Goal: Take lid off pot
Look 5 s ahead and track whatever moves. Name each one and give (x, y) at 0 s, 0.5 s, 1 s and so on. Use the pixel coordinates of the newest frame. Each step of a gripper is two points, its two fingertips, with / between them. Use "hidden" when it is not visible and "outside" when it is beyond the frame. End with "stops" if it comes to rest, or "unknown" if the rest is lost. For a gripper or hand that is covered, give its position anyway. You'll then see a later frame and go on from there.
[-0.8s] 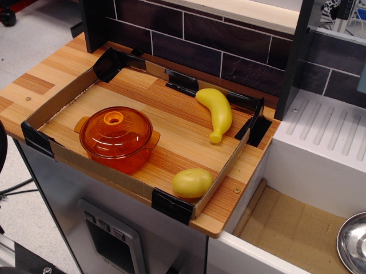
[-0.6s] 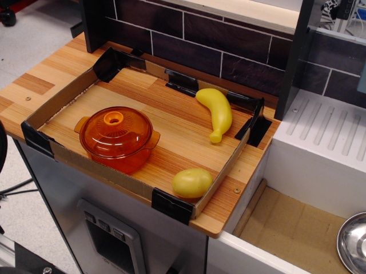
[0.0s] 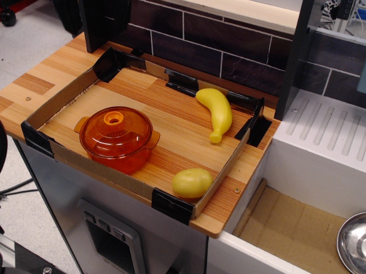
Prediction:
orange transparent pot lid: (116, 131) (116, 131) (116, 131) (116, 131) (116, 131) (115, 126) (113, 101) (123, 65) (130, 64) (136, 79) (145, 96)
black robot gripper: (73, 33)/(121, 33) (81, 66)/(129, 68) (85, 83)/(131, 87) (87, 98)/(132, 104) (85, 112)/(129, 119) (89, 117)/(129, 123) (93, 92)/(121, 93) (106, 56)/(130, 54) (116, 56)/(139, 54) (123, 72)/(145, 71) (128, 90)/(160, 90)

